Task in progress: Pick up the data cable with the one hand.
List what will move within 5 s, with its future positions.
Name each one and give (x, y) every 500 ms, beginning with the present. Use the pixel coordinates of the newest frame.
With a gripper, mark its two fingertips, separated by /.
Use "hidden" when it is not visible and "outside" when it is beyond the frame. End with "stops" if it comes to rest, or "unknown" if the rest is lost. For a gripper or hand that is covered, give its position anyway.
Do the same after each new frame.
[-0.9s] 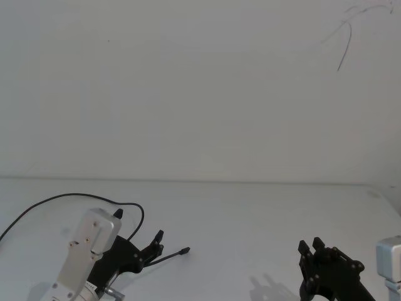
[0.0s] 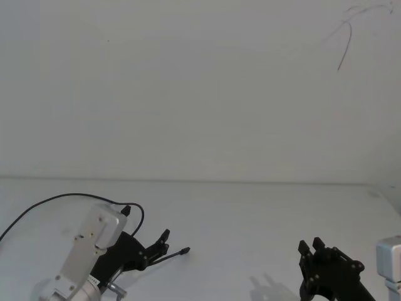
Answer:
black data cable: (99, 234) (99, 234) (99, 234) (99, 235) (98, 234) (98, 233) (100, 231) (106, 234) (111, 238) stops
black test pen: (313, 278) (313, 278) (313, 278) (313, 278) (313, 278) (313, 278) (313, 278) (307, 269) (302, 260) (288, 246) (269, 234)
robot's left gripper: (131, 206)/(168, 231) (151, 204)/(181, 235) (153, 216)/(173, 253) (143, 233)/(156, 272) (144, 248)/(151, 274) (144, 259)/(146, 267) (149, 257)/(149, 260) (158, 261)/(158, 264) (151, 268)/(151, 271) (148, 270)/(148, 273) (147, 270)/(147, 273)
robot's right gripper: (301, 243)/(312, 240) (301, 243)/(312, 240) (301, 243)/(312, 240) (301, 243)/(312, 240) (301, 243)/(312, 240) (301, 243)/(312, 240) (301, 243)/(312, 240) (301, 243)/(312, 240) (295, 230)/(306, 228) (284, 208)/(294, 207) (266, 193)/(275, 193)

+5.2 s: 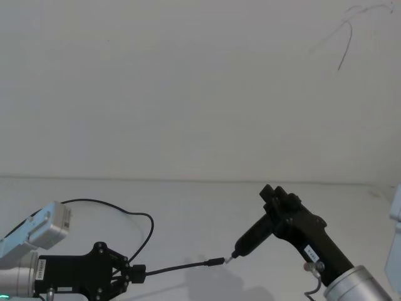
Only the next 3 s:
black test pen: (261, 230) (253, 224) (254, 228) (258, 228) (261, 226) (258, 226) (257, 229)
robot's right gripper: (261, 188)/(270, 189) (254, 184)/(262, 185) (253, 188)/(261, 189) (258, 190)/(266, 191) (261, 189)/(269, 190) (257, 188)/(264, 189) (254, 192)/(262, 193)

